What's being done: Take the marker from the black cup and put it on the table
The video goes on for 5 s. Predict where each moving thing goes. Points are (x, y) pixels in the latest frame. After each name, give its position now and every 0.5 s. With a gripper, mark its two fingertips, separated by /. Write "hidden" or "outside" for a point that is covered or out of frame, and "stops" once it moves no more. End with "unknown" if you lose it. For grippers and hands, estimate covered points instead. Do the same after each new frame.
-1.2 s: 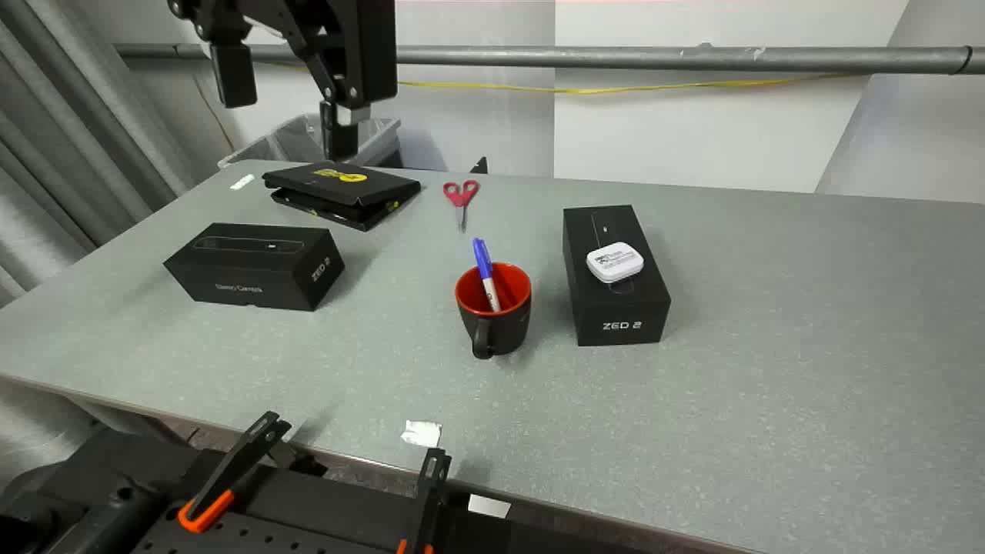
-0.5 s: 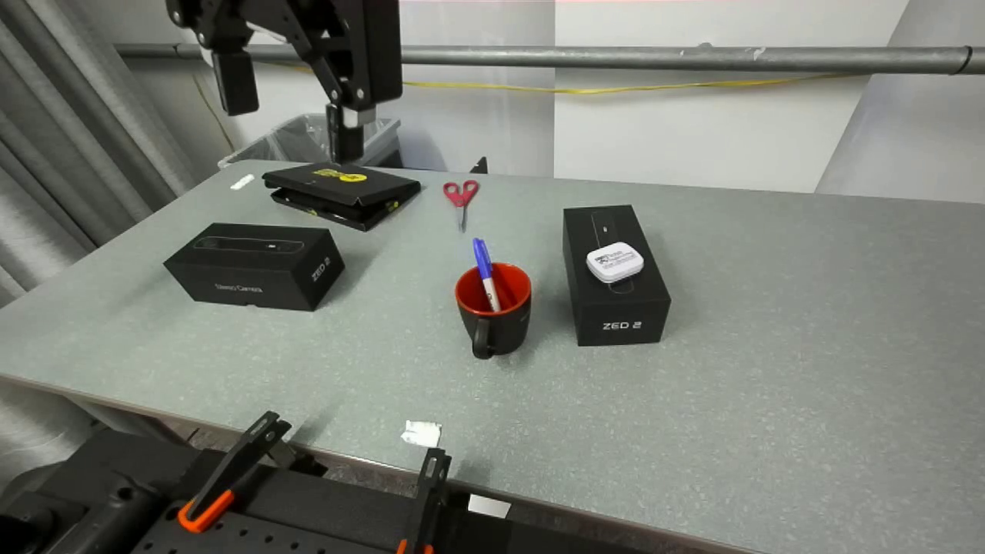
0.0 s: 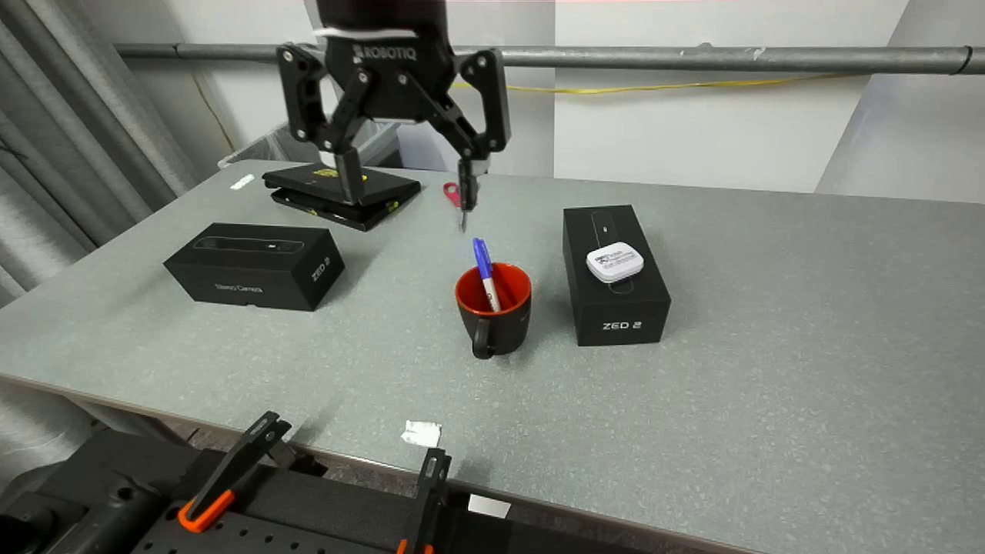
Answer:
white marker with blue cap: (488, 283) (488, 283) (488, 283) (488, 283) (488, 283) (488, 283) (486, 284) (482, 280) (466, 237) (398, 193) (349, 214)
gripper: (471, 204)/(366, 199) (506, 200)/(412, 197) (516, 196)/(429, 198) (518, 227)/(444, 233) (516, 235)/(445, 241) (511, 249)/(440, 256) (496, 258)/(457, 262) (484, 258)/(472, 260) (480, 211)/(468, 213) (387, 111)/(372, 111) (358, 205)/(346, 203)

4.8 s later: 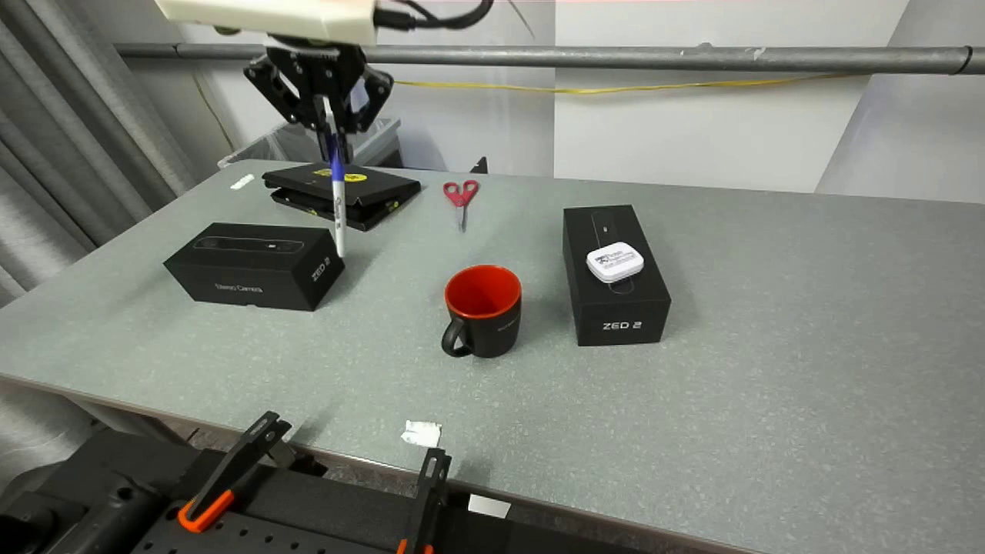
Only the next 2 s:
white marker with blue cap: (339, 197) (366, 240) (392, 283) stops
gripper: (348, 158)/(334, 157) (385, 246)/(374, 244) (409, 257)/(400, 255) (428, 260)/(392, 252) (437, 253)/(383, 242)

